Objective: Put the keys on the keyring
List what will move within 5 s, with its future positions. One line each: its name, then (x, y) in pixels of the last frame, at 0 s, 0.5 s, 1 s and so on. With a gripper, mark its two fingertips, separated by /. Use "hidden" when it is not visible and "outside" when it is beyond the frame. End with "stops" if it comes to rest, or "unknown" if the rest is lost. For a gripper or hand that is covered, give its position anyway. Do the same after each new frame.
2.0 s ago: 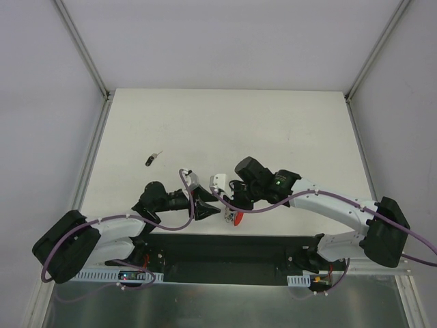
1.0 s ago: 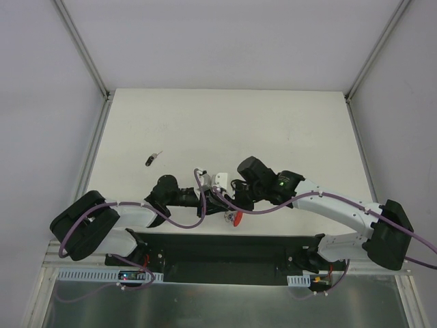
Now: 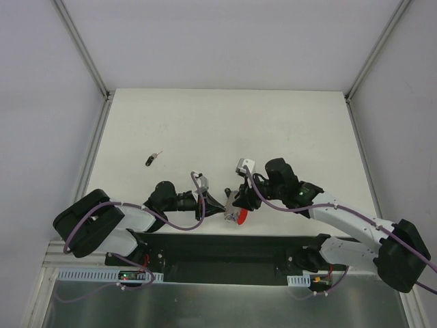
metal keyring holder with red handle: (236, 208) (235, 205) (236, 202) (240, 197) stops
robot's left gripper: (226, 208)/(226, 208) (225, 204)/(225, 204) (224, 201)/(224, 201) (224, 195)/(227, 198) (199, 167)/(214, 176) (142, 162)/(166, 161) (130, 168)/(155, 167) stops
robot's right gripper: (232, 204)/(234, 198) (229, 207)/(231, 202) (237, 201)/(241, 195) (241, 199)/(248, 193) (238, 196)/(244, 190) (223, 195)/(227, 189) (221, 203)/(224, 197) (219, 202)/(222, 197) (221, 202)/(222, 200) (222, 199)/(222, 199) (220, 195)/(220, 195)

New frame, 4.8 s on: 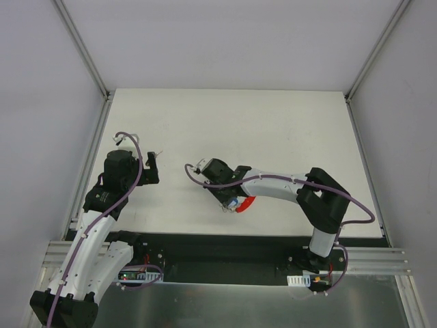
robot's left gripper: (130, 170)/(155, 169) (130, 170)/(155, 169) (130, 170)/(155, 169) (131, 170)/(156, 169) (131, 170)/(156, 169) (132, 170)/(157, 170) (132, 170)/(157, 170) (132, 170)/(157, 170) (139, 169)/(163, 171) (168, 169)/(185, 179) (195, 177)/(204, 192)
robot's right gripper: (220, 197)/(220, 197) (215, 192)/(215, 192) (214, 192)/(216, 190) (210, 185)/(214, 181) (214, 193)/(217, 189) (216, 190)/(220, 187) (216, 192)/(219, 190) (217, 192)/(218, 191) (221, 192)/(221, 192) (222, 193)/(222, 193) (224, 188)/(224, 188)

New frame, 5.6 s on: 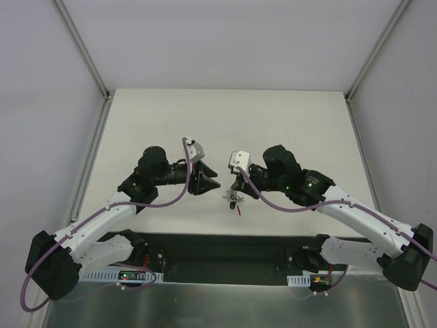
robot's left gripper: (218, 175)/(220, 183) (227, 174)/(230, 182) (232, 177)/(235, 180) (234, 180)/(235, 182) (234, 183)/(234, 183) (241, 198)/(241, 198) (241, 205)/(244, 219) (219, 178)/(225, 191) (229, 183)/(231, 190) (233, 185)/(234, 193) (236, 189)/(236, 193)
robot's right gripper: (231, 187)/(231, 187) (234, 184)/(234, 184) (236, 181)/(236, 181) (236, 181)/(236, 181) (236, 182)/(236, 182) (239, 183)/(239, 183) (239, 177)/(239, 177) (240, 181)/(240, 181) (237, 187)/(237, 187) (235, 190)/(235, 190) (235, 191)/(235, 191)

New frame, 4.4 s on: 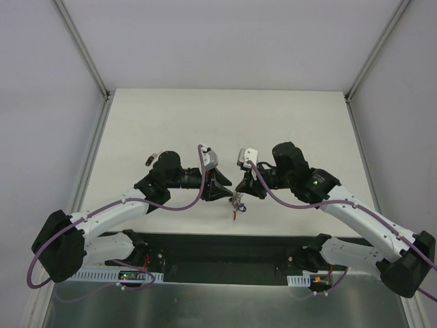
metal keyring holder with red handle: (236, 204) (237, 204) (237, 205) (235, 204) (232, 202) (229, 201) (229, 198) (229, 197) (229, 197) (228, 200) (228, 201)
robot's left gripper: (232, 184)/(234, 192) (235, 189)/(236, 193) (237, 192)/(237, 193) (236, 190)/(236, 190) (229, 191)/(229, 191) (226, 190)/(226, 190) (227, 184)/(227, 184) (227, 182)/(227, 182) (228, 182)/(228, 182) (227, 183)/(227, 183) (225, 184)/(226, 187)
robot's right gripper: (236, 190)/(236, 190) (235, 191)/(235, 191) (234, 192)/(234, 192) (234, 190)/(235, 188) (243, 188)/(249, 179) (248, 183)/(262, 170) (237, 183)/(243, 175) (231, 184)/(234, 179) (229, 185)/(231, 181) (229, 185)/(229, 185) (231, 186)/(231, 186)

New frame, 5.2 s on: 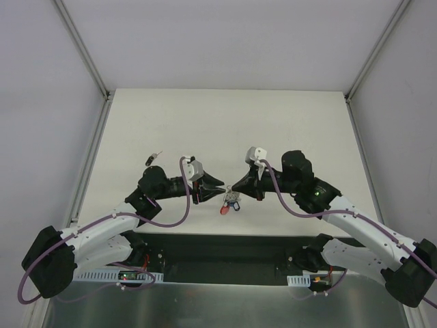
metal keyring holder with red handle: (229, 200) (230, 201) (230, 203) (228, 204) (224, 206) (216, 192) (208, 184) (204, 182) stops
robot's left gripper: (224, 183)/(225, 188) (228, 183)/(229, 187) (229, 185)/(229, 188) (229, 189)/(229, 189) (222, 195)/(222, 195) (215, 179)/(215, 179) (204, 168)/(204, 168) (200, 164)/(200, 164) stops
robot's right gripper: (232, 188)/(232, 188) (231, 190)/(231, 190) (230, 190)/(230, 190) (230, 193)/(231, 190) (240, 187)/(254, 168) (277, 175)/(299, 175) (310, 180)/(327, 194) (311, 191)/(321, 201) (295, 186)/(304, 194) (290, 167)/(303, 175) (313, 173)/(325, 186)

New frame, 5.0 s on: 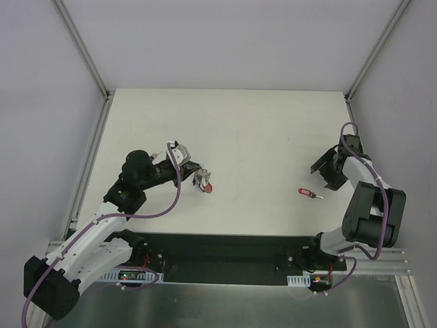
key with red tag: (310, 193) (310, 193) (306, 195) (304, 197) (304, 197) (304, 196) (307, 194) (304, 193) (297, 191) (292, 189) (293, 189)
robot's right gripper: (313, 172)/(325, 185) (311, 180)/(323, 193) (305, 185)/(315, 199) (306, 194)/(316, 202) (305, 192)/(310, 194) (302, 192)/(306, 194) (305, 194)/(306, 194) (294, 190)/(294, 190) (282, 184)/(286, 184) (288, 188)/(293, 189) (289, 188)/(291, 188)

